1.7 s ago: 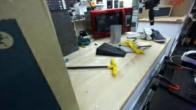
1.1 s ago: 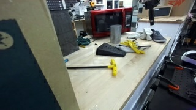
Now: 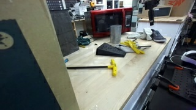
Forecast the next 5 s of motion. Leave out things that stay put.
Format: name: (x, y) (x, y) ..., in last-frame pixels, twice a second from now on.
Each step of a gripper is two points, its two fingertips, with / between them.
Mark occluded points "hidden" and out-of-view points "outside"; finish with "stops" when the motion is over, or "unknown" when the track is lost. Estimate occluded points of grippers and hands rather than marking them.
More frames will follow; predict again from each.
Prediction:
gripper: (152, 23)/(152, 25) (147, 28)/(146, 30) (141, 32)/(140, 35) (140, 37)/(142, 40) (144, 41)/(149, 45) (145, 42)/(151, 46) (144, 42)/(151, 46) (139, 45)/(146, 48) (140, 46)/(150, 49) (137, 46)/(150, 49) (136, 48)/(150, 50)

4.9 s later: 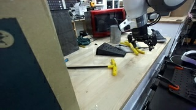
gripper: (136, 48)/(150, 50) (138, 50)/(153, 51) (140, 50)/(156, 49) (144, 48)/(159, 46) (145, 47)/(160, 45) (148, 47)/(163, 45) (152, 48)/(167, 46) (150, 49)/(164, 48) (148, 48)/(161, 48) (146, 46)/(158, 46) (142, 45)/(153, 46)

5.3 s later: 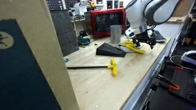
small yellow T-handle hex key: (139, 51) (137, 51) (135, 52) (134, 53) (136, 54) (135, 54) stops
large yellow T-handle hex key: (136, 48) (134, 49) (133, 50) (132, 51) (133, 53) stops
gripper: (140, 47)/(152, 48) (139, 48)/(151, 49) (137, 50)/(149, 52) (137, 53)/(144, 54) (140, 55)/(141, 55) (140, 55)/(141, 55) (138, 54)/(138, 54) (136, 50)/(137, 50) (136, 47)/(137, 47) stops

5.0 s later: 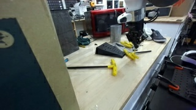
small yellow T-handle hex key: (134, 54) (129, 59) (127, 60) (127, 60) (127, 60) (127, 60) (127, 60) (128, 59) (127, 58) (128, 51) (133, 37)
gripper: (136, 48)/(136, 48) (129, 47)/(130, 47) (126, 49)/(132, 52) (123, 53)/(136, 58) (120, 55)/(131, 60) (120, 57)/(131, 62) (124, 59)/(128, 61) (126, 59)/(127, 60) (126, 58)/(126, 59) (125, 52)/(125, 52) (132, 37)/(132, 37)

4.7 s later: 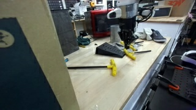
small yellow T-handle hex key: (129, 48) (135, 32) (140, 18) (142, 10) (139, 8) (138, 7) (136, 8) (130, 13) (125, 17) (123, 20) (121, 22)
gripper: (127, 48)/(127, 49) (134, 31)/(134, 31) (137, 18)/(138, 19) (139, 9)/(140, 10) (135, 9)/(136, 10) (137, 7)/(138, 7) (136, 9)/(136, 10) (129, 13)/(129, 14) (122, 19)/(122, 19) (120, 23)/(121, 23) (120, 24)/(121, 24)

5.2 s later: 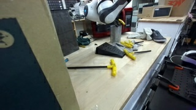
small yellow T-handle hex key: (120, 24) (120, 25) (120, 27) (120, 28) (120, 28) (120, 28) (118, 28) stops
gripper: (120, 24)/(120, 24) (118, 24)/(119, 24) (116, 23)/(119, 26) (114, 22)/(119, 27) (114, 22)/(118, 27) (115, 22)/(119, 28) (117, 21)/(119, 25) (117, 22)/(117, 23) (119, 22)/(121, 27) (122, 19)/(125, 23) (128, 20)/(132, 20)

